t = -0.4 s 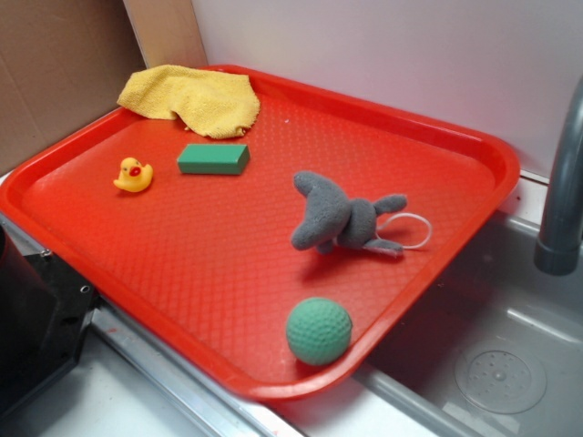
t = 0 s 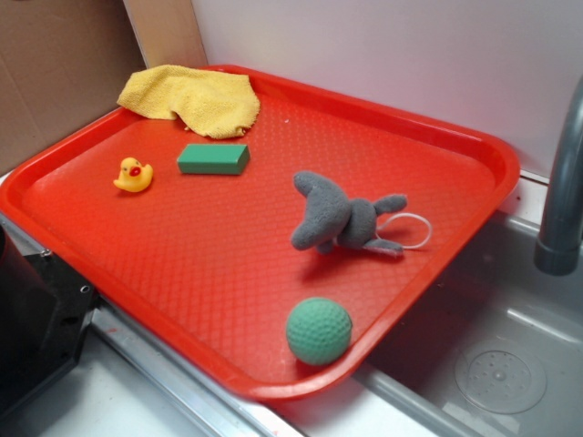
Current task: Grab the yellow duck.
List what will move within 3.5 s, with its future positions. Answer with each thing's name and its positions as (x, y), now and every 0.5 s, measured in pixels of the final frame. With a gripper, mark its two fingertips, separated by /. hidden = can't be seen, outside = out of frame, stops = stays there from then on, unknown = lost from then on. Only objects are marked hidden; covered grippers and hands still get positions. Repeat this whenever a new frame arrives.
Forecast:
yellow rubber duck: (133, 176) (133, 176) (133, 176) (133, 176) (133, 176) (128, 179) (121, 176) (114, 173)
robot's right gripper: outside outside outside/(48, 40) (53, 92)/(105, 98) (95, 133)/(144, 145) (104, 154)/(149, 169) (118, 168)/(139, 175) (119, 168)/(138, 173)

